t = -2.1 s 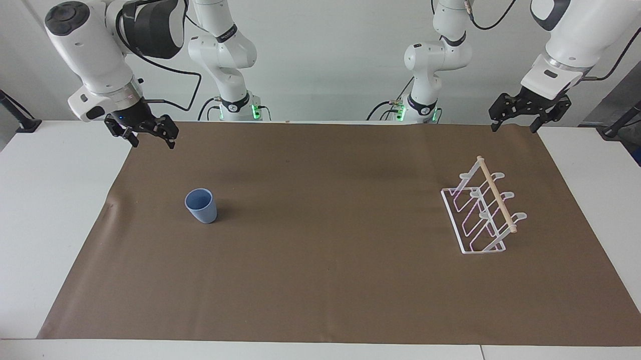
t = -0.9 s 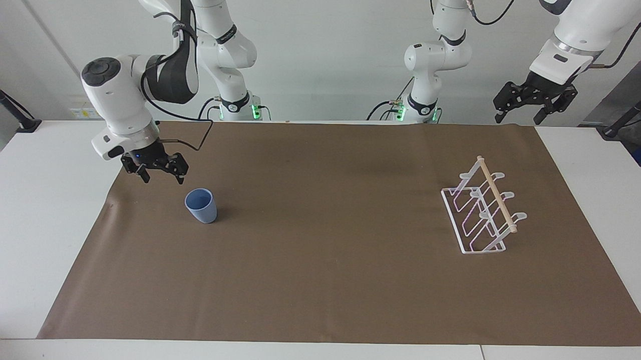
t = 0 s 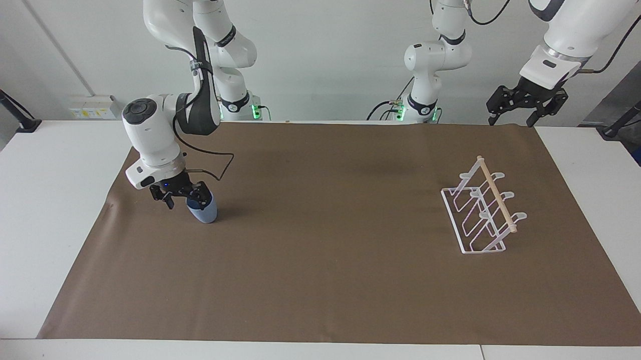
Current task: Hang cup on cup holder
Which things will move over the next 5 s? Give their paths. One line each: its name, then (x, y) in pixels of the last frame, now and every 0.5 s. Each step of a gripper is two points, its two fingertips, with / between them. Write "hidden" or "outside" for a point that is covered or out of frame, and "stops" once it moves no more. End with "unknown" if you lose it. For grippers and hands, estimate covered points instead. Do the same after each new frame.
blue plastic cup: (201, 205) (201, 205) (201, 205) (202, 206) (207, 205) (234, 194) (282, 169) (336, 139) (388, 111) stops
robot's left gripper: (494, 123)/(530, 123) (491, 122)/(527, 123) (491, 122)/(527, 123) (488, 124)/(523, 125) (474, 124)/(506, 126) (448, 122)/(467, 122) (432, 119)/(437, 116) (418, 130)/(406, 117) (406, 135)/(392, 115) (408, 134)/(392, 114) (403, 132)/(391, 117)
robot's right gripper: (173, 208)/(202, 209) (176, 204)/(204, 205) (177, 204)/(202, 205) (189, 207)/(192, 207) (190, 206)/(191, 206) (217, 197)/(219, 197) (266, 176)/(267, 176) (325, 140)/(326, 139) (372, 120)/(373, 119) stops

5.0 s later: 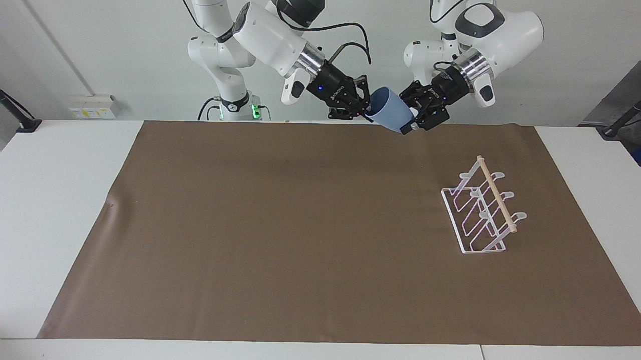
blue plastic cup: (390, 110) (390, 111) (398, 118) (412, 131) (435, 143) (464, 156) (474, 161) (488, 184) (493, 198) (489, 208) (489, 206)
robot's left gripper: (403, 132)/(391, 117) (403, 132)/(392, 117) (407, 136)/(397, 122) (426, 147)/(421, 136) (446, 156)/(451, 148) (472, 166)/(486, 161) (475, 170)/(497, 167) (481, 196)/(508, 196) (501, 210)/(526, 209) (491, 217)/(513, 215) (492, 213)/(514, 211)
robot's right gripper: (374, 120)/(375, 118) (369, 123)/(380, 114) (357, 127)/(383, 104) (323, 146)/(351, 125) (264, 173)/(298, 159) (203, 172)/(239, 162) (161, 154)/(200, 147) (152, 148)/(191, 143) (155, 146)/(190, 146) stops

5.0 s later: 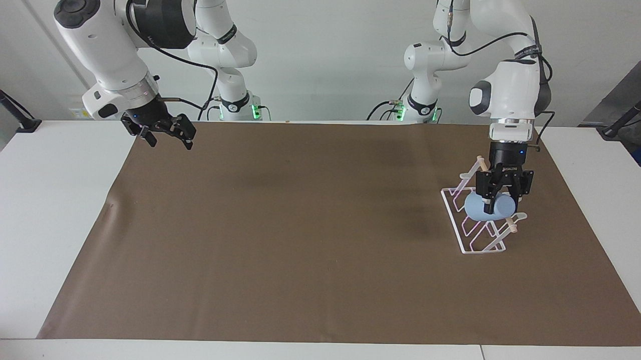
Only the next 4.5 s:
blue plastic cup: (489, 206) (489, 204) (493, 206) (491, 211) (488, 214) (477, 223) stops
robot's left gripper: (492, 213)/(514, 211) (493, 209)/(514, 207) (497, 210)/(519, 208) (496, 216)/(517, 214) (494, 216)/(515, 214) (491, 213)/(520, 211) (497, 199)/(532, 197) (492, 165)/(529, 166) (485, 135)/(522, 137) (488, 125)/(525, 128)

